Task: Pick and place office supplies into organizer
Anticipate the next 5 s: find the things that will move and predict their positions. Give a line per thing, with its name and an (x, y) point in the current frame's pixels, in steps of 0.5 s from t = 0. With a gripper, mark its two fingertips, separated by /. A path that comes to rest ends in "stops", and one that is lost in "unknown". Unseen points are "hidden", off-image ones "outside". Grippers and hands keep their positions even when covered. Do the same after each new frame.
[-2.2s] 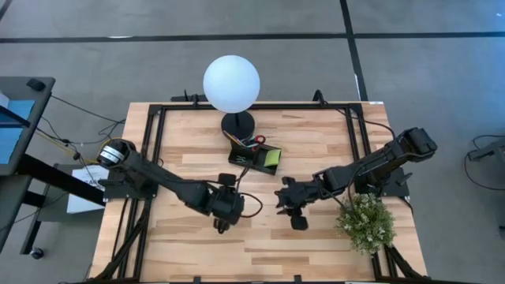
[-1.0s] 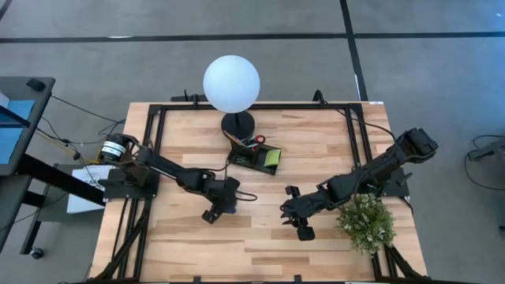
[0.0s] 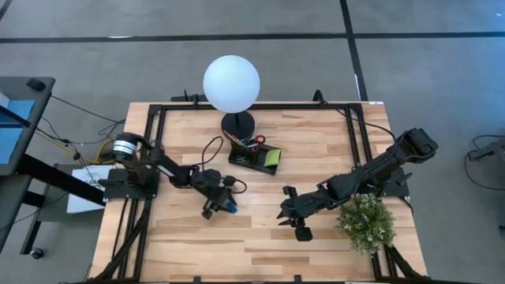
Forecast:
small blue stapler: (231, 207) (233, 207) (234, 205) (251, 170) hidden hidden hidden (245, 158) stops
robot's left gripper: (235, 206)/(230, 212) (236, 205)/(233, 211) (238, 204)/(238, 206) (257, 168)/(257, 171) (256, 161)/(256, 164) (248, 151)/(248, 154) (250, 155)/(252, 164) (234, 151)/(236, 161) (203, 146)/(206, 154) (193, 149)/(196, 157) (191, 154)/(192, 163)
robot's right gripper: (279, 225)/(277, 219) (279, 225)/(278, 219) (279, 225)/(278, 219) (279, 225)/(278, 220) (282, 225)/(280, 219) (282, 224)/(280, 219) (281, 224)/(280, 219) (286, 223)/(284, 218) (296, 191)/(294, 186) (320, 187)/(318, 181) (343, 178)/(340, 172)

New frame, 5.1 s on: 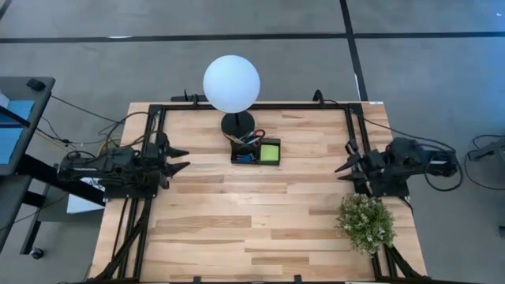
robot's left gripper: (189, 152)/(190, 162) (190, 153)/(190, 162) (197, 160)/(197, 169) stops
robot's right gripper: (339, 178)/(337, 172) (331, 183)/(328, 177) (321, 184)/(319, 178) stops

